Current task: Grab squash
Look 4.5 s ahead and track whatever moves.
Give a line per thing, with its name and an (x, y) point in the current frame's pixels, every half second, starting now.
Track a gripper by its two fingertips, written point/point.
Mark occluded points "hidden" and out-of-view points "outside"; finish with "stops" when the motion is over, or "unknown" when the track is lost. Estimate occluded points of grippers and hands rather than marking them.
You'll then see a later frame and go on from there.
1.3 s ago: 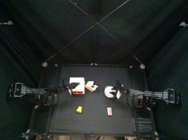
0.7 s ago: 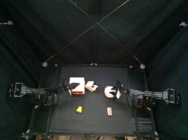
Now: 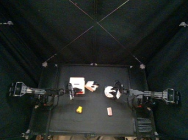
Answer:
robot's left gripper: (81, 90)/(81, 91) (82, 94)/(82, 98) (82, 98)/(80, 105) (81, 103)/(79, 110) (81, 106)/(79, 113) (81, 107)/(79, 114) (80, 107)/(78, 114) (80, 108)/(78, 114) (81, 109)/(80, 115) (81, 109)/(79, 115)

